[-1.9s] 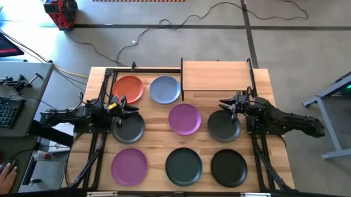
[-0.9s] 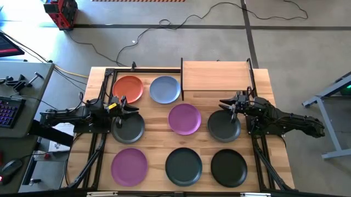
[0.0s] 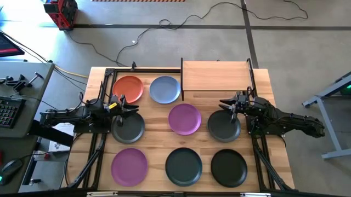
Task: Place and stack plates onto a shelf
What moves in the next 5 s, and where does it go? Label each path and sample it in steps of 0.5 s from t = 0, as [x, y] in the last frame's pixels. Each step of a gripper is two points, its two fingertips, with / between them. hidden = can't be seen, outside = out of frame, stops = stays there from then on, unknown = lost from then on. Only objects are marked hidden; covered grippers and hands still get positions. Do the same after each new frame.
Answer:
robot's left gripper: [139, 107]/[139, 110] [138, 106]/[138, 108] [133, 92]/[133, 93] [119, 79]/[119, 80] [111, 67]/[112, 69] [128, 76]/[129, 78] [132, 78]/[133, 80] [133, 79]/[135, 81] [134, 82]/[136, 84] stops
robot's right gripper: [219, 105]/[219, 101] [219, 105]/[219, 101] [219, 103]/[220, 99] [232, 89]/[231, 86] [244, 77]/[245, 74] [216, 99]/[216, 99] [206, 121]/[209, 120] [206, 128]/[209, 127] [208, 134]/[211, 132] [209, 137]/[212, 135] [212, 134]/[212, 134]

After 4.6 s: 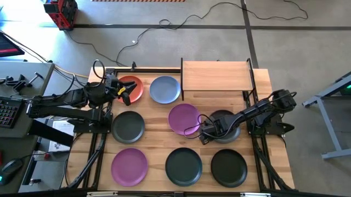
dark grey plate: [224, 126] [225, 126] [220, 126] [220, 120] [223, 99] [223, 71] [229, 69] [233, 72] stops
robot's right gripper: [209, 136]/[211, 135] [211, 134]/[211, 134] [209, 133]/[209, 133] [210, 126]/[210, 126] [211, 107]/[211, 107] [216, 79]/[216, 79] [222, 80]/[222, 80] [224, 83]/[224, 83] stops

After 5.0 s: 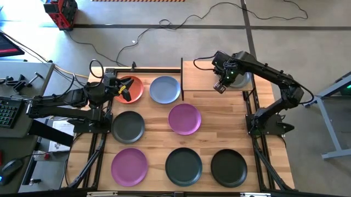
robot's left gripper: [131, 78]/[134, 79] [131, 78]/[134, 79] [131, 78]/[134, 79] [131, 77]/[133, 79] [131, 77]/[133, 79] [131, 77]/[133, 79] [133, 80]/[135, 82] [137, 88]/[139, 90] [140, 105]/[141, 107] [144, 119]/[146, 119] [143, 124]/[146, 124]
robot's right gripper: [223, 84]/[223, 84] [223, 86]/[223, 86] [223, 87]/[223, 87] [223, 86]/[223, 86] [222, 85]/[223, 84] [220, 82]/[222, 80] [204, 103]/[205, 101] [192, 125]/[192, 122] [190, 128]/[190, 125] [196, 127]/[197, 124] [199, 127]/[199, 124]

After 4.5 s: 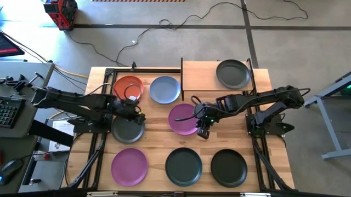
dark grey plate: [128, 127] [128, 127] [128, 127] [128, 127] [127, 126] [127, 126] [128, 126] [128, 126] [131, 127] [138, 126] [146, 119]
robot's left gripper: [144, 119]/[146, 119] [143, 124]/[146, 124] [143, 127]/[146, 127] [144, 129]/[146, 129] [143, 130]/[146, 131] [143, 131]/[145, 132] [143, 132]/[144, 133] [143, 131]/[143, 131] [143, 139]/[143, 139] [147, 137]/[147, 137] [147, 133]/[147, 133]
robot's right gripper: [196, 127]/[197, 124] [199, 127]/[199, 124] [199, 127]/[199, 124] [199, 127]/[199, 124] [199, 127]/[199, 124] [199, 127]/[199, 124] [197, 127]/[197, 124] [197, 126]/[197, 123] [196, 125]/[197, 122] [194, 119]/[196, 115] [186, 110]/[188, 107]

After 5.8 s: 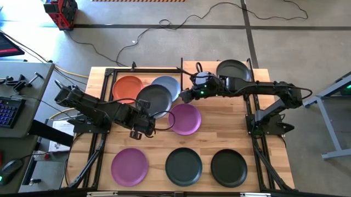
dark grey plate: [154, 102] [157, 101] [160, 101] [163, 102] [164, 101] [164, 102] [165, 103] [168, 103] [175, 97] [191, 82] [211, 67]
robot's left gripper: [148, 118]/[148, 118] [148, 115]/[148, 115] [148, 115]/[148, 115] [151, 115]/[151, 115] [153, 115]/[153, 115] [153, 114]/[153, 115] [153, 117]/[151, 120] [154, 112]/[152, 117] [154, 107]/[154, 111] [153, 98]/[153, 103] [150, 89]/[151, 93]
robot's right gripper: [179, 95]/[182, 94] [181, 100]/[184, 100] [178, 104]/[182, 103] [179, 101]/[183, 100] [180, 100]/[181, 100] [181, 100]/[181, 100] [181, 100]/[181, 100] [183, 99]/[183, 99] [191, 95]/[191, 95] [206, 80]/[206, 80] [229, 65]/[229, 65]

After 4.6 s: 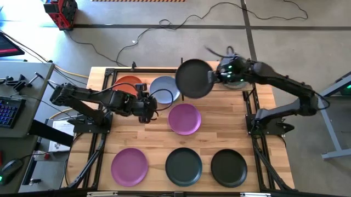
dark grey plate: [195, 79] [216, 63] [223, 65] [232, 67] [237, 67] [234, 68] [233, 69] [231, 72] stops
robot's left gripper: [152, 96]/[153, 101] [150, 86]/[151, 91] [145, 76]/[146, 80] [141, 70]/[142, 74] [140, 70]/[141, 74] [139, 70]/[141, 74] [139, 70]/[141, 74] [139, 70]/[141, 74] [139, 70]/[141, 74] [142, 74]/[143, 78] [147, 85]/[148, 90]
robot's right gripper: [211, 77]/[211, 77] [232, 62]/[232, 62] [239, 66]/[239, 66] [245, 77]/[245, 77] [249, 76]/[249, 76] [245, 78]/[245, 78] [245, 79]/[245, 79] [245, 78]/[246, 80] [246, 79]/[247, 81] [238, 80]/[240, 81] [224, 80]/[225, 81]

